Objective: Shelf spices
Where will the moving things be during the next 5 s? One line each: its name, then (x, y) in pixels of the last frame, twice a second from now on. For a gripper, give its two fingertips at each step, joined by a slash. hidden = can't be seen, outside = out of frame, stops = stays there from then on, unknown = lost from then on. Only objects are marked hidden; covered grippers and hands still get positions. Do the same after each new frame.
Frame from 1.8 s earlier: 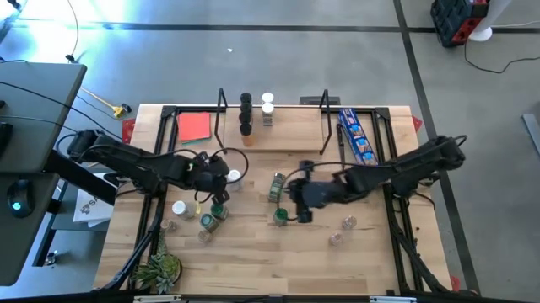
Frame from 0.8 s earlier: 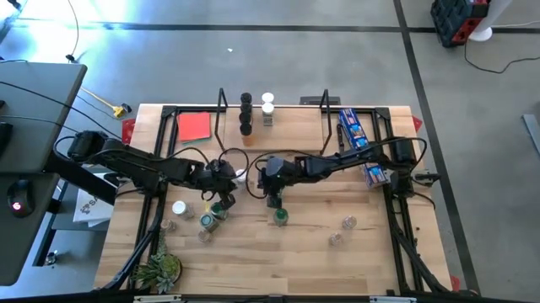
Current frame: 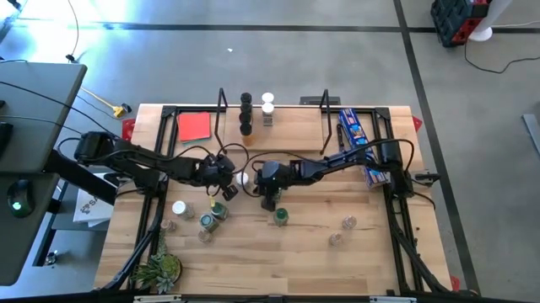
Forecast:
white-capped spice jar: (243, 182) (243, 182) (244, 181) (244, 181) (248, 181) (262, 162) (272, 141) (270, 137) (267, 133) stops
robot's left gripper: (233, 175)/(234, 177) (232, 175)/(233, 176) (234, 178)/(238, 191) (242, 170)/(250, 183) (245, 171)/(251, 181) (268, 153)/(271, 164) (276, 128)/(279, 138) (272, 126)/(275, 138) (270, 121)/(272, 133) (269, 119)/(272, 132) (266, 113)/(270, 129)
robot's right gripper: (253, 191)/(253, 190) (267, 174)/(267, 173) (279, 172)/(279, 171) (280, 172)/(280, 171) (282, 175)/(282, 174) (303, 175)/(303, 174) (312, 174)/(312, 174) (311, 176)/(312, 175) (311, 176)/(312, 175) (311, 176)/(311, 175) (300, 172)/(300, 171)

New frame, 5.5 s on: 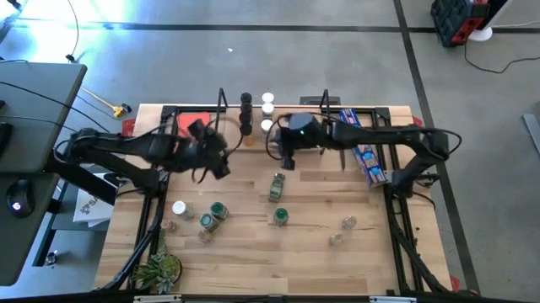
robot's left gripper: (223, 133)/(232, 149) (212, 144)/(223, 157) stops
robot's right gripper: (268, 147)/(269, 142) (265, 131)/(269, 117) (262, 135)/(265, 122) (262, 129)/(266, 121) (263, 124)/(269, 116) (262, 124)/(269, 115) (263, 118)/(270, 108) (277, 137)/(279, 129) (270, 135)/(273, 131) (267, 148)/(269, 143) (261, 136)/(263, 131)

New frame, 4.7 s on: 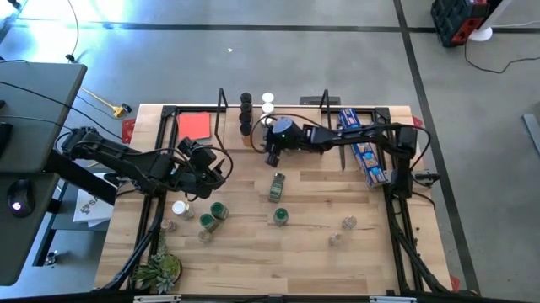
robot's left gripper: (213, 145)/(224, 158) (213, 145)/(224, 158) (213, 145)/(224, 158) (214, 148)/(224, 161) (191, 199)/(195, 214) (169, 198)/(175, 213) (172, 199)/(177, 214) (181, 192)/(185, 206) (188, 192)/(189, 203) (224, 180)/(222, 191) (252, 171)/(248, 182)
robot's right gripper: (261, 145)/(263, 139) (260, 133)/(262, 128) (259, 129)/(262, 124) (260, 135)/(263, 130) (273, 150)/(274, 143) (275, 154)/(276, 147) (276, 156)/(277, 149) (275, 161)/(276, 154) (281, 168)/(281, 162) (283, 169)/(283, 163) (294, 172)/(295, 166)

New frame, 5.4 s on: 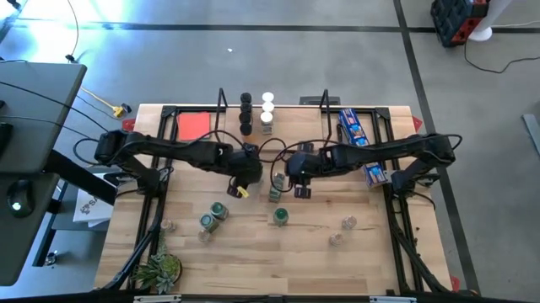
white-capped spice jar: hidden hidden (258, 179) (258, 179) (258, 179) (258, 179) (260, 170) (262, 161) (264, 152) (266, 143) (268, 137)
robot's left gripper: (258, 165)/(253, 180) (241, 167)/(244, 181) (244, 154)/(249, 166) (235, 161)/(241, 175) (236, 170)/(243, 183) (241, 169)/(248, 181) (244, 167)/(250, 179) (245, 162)/(252, 174) (239, 158)/(247, 171) stops
robot's right gripper: (290, 175)/(290, 168) (269, 175)/(269, 169) (267, 191)/(266, 185) (271, 194)/(269, 189) (267, 181)/(266, 174) (260, 183)/(257, 166) (257, 183)/(256, 167) (256, 179)/(256, 170) (262, 146)/(264, 136) (263, 142)/(265, 133) (265, 135)/(268, 125)

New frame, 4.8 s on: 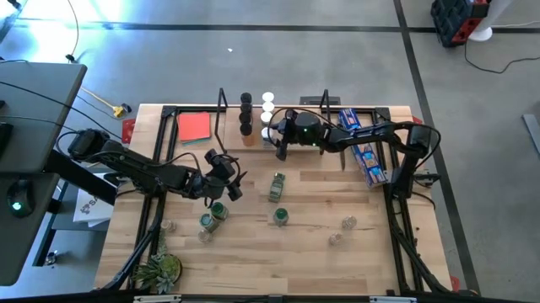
green-capped spice jar: (281, 217) (281, 217) (281, 217) (281, 217) (281, 217) (281, 217) (281, 217) (281, 217) (280, 217) (288, 220) (307, 230)
robot's left gripper: (239, 159)/(247, 171) (239, 160)/(247, 172) (240, 161)/(247, 173) (240, 161)/(247, 173) (240, 161)/(247, 173) (240, 161)/(247, 174) (240, 162)/(247, 174) (250, 177)/(253, 192) (274, 207)/(271, 219) stops
robot's right gripper: (264, 138)/(267, 128) (264, 135)/(267, 122) (273, 139)/(276, 126) (273, 142)/(274, 139) (273, 136)/(274, 134) (273, 131)/(274, 128) (289, 142)/(290, 139) (292, 207)/(291, 202) (286, 218)/(284, 203) (285, 201)/(285, 186) (299, 218)/(296, 203)

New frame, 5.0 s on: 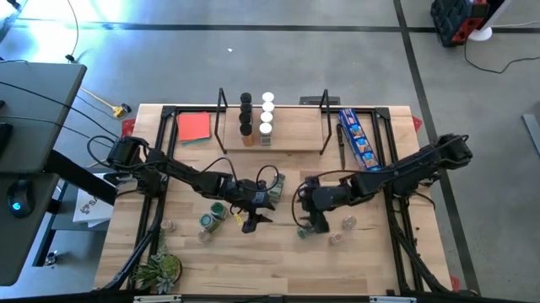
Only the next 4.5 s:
green-capped spice jar: (307, 230) (305, 226) (302, 223) (298, 182) (295, 176) (292, 178) (290, 181) (290, 178) (300, 182) (304, 184)
small clear shaker: (336, 239) (334, 238) (332, 237) (318, 228) hidden hidden hidden (300, 209) (302, 211) (308, 219)
robot's left gripper: (274, 211)/(272, 222) (274, 210)/(272, 221) (274, 204)/(273, 216) (275, 174)/(280, 186) (281, 156)/(288, 170) (284, 158)/(291, 169) (287, 166)/(291, 176) (293, 168)/(295, 178) (311, 177)/(311, 188) (311, 176)/(310, 189)
robot's right gripper: (299, 218)/(296, 203) (315, 232)/(308, 216) (311, 221)/(309, 212) (293, 178)/(298, 170) (290, 167)/(297, 159) (281, 171)/(288, 163) (283, 178)/(291, 168) (305, 204)/(311, 183) (315, 202)/(323, 181) (317, 203)/(325, 184)

